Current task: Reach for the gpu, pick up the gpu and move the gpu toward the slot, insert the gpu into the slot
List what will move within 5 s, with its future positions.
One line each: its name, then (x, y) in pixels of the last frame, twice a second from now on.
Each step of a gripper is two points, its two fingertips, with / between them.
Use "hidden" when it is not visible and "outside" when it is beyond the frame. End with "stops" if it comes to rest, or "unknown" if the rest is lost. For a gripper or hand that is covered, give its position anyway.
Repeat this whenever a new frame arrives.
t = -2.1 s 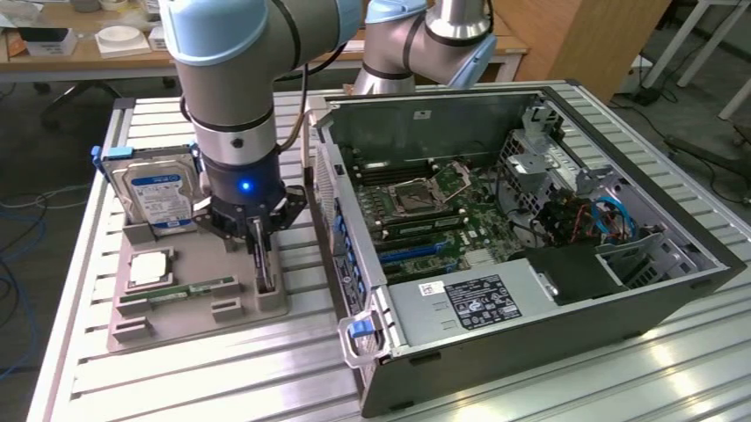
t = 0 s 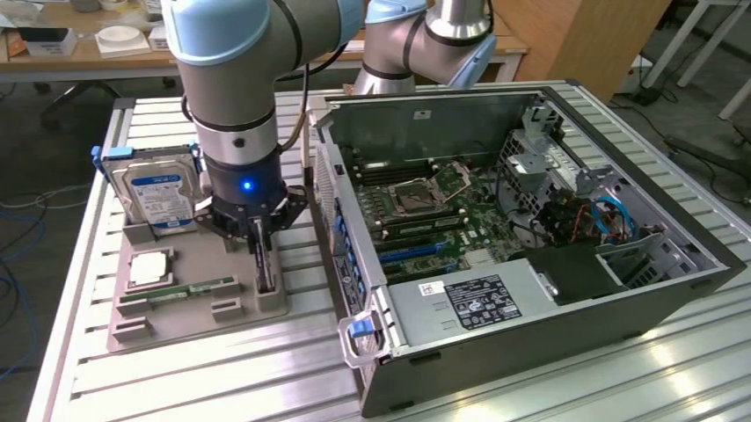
graphics card: (261, 250) (260, 247) (260, 245) (260, 242) (259, 240) (258, 236) (258, 233) (257, 229) (256, 225) (255, 219) (254, 213)
gripper: (267, 246)/(255, 249) (267, 246)/(255, 248) (267, 243)/(255, 245) (266, 240)/(254, 242) (266, 236)/(253, 238) (265, 233)/(253, 235) (265, 230)/(252, 232) (264, 226)/(251, 228) (263, 221)/(250, 223) (262, 216)/(249, 218) (261, 211)/(248, 213)

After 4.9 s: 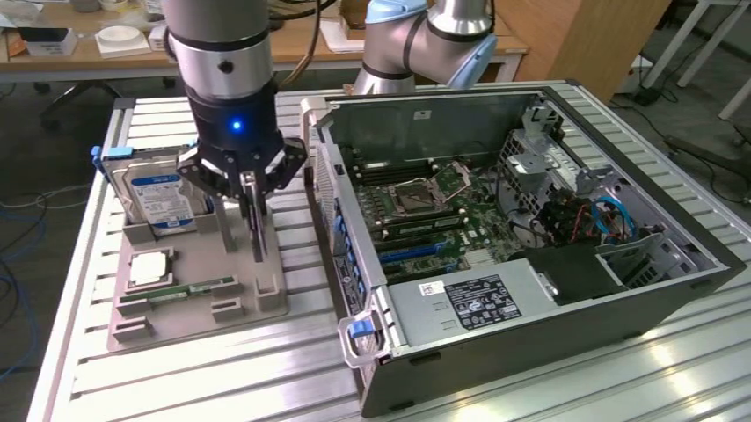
graphics card: (255, 215) (254, 208) (253, 202) (252, 196) (250, 188) (248, 179) (247, 171) (246, 164) (244, 157) (243, 150) (241, 144)
gripper: (262, 212)/(248, 214) (261, 207)/(247, 209) (260, 202)/(246, 204) (259, 195)/(245, 197) (258, 188)/(243, 190) (256, 181)/(242, 183) (255, 173)/(240, 175) (254, 164)/(238, 166) (253, 158)/(237, 160) (251, 151)/(235, 153) (250, 145)/(234, 147)

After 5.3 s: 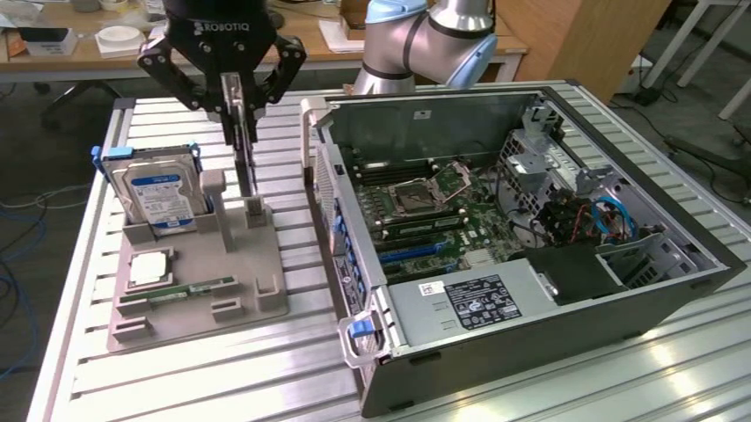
graphics card: (241, 140) (243, 138) (246, 136) (248, 134) (252, 134) (262, 133) (278, 132) (293, 131) (312, 130) (327, 129) (345, 129)
gripper: (250, 141)/(233, 143) (249, 137)/(232, 138) (249, 137)/(232, 138) (256, 136)/(239, 138) (260, 136)/(243, 137) (267, 135)/(251, 137) (281, 134)/(265, 135) (300, 132)/(284, 134) (317, 131)/(301, 132) (328, 130)/(313, 132) (340, 129)/(325, 131)

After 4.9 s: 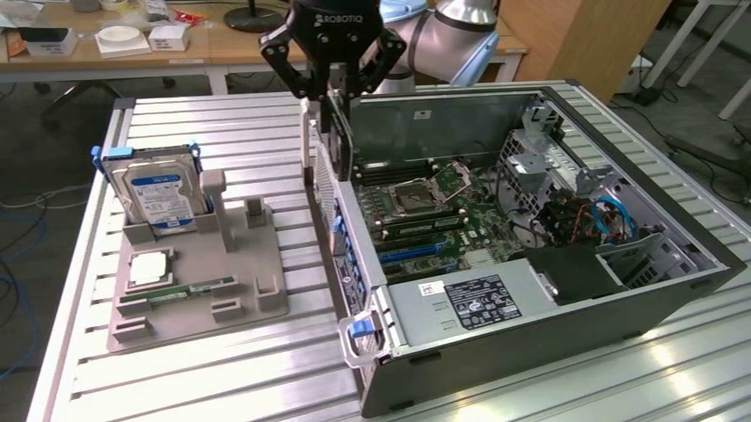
graphics card: (339, 129) (368, 127) (402, 124) (428, 122) (446, 120) (463, 119) (476, 118) (488, 116) (498, 115) stops
gripper: (336, 130)/(321, 131) (354, 128)/(339, 130) (407, 123)/(394, 125) (425, 122)/(412, 123) (444, 120)/(431, 122) (461, 119)/(449, 120) (479, 117)/(467, 119) (495, 116)/(484, 117) (503, 115)/(492, 117) stops

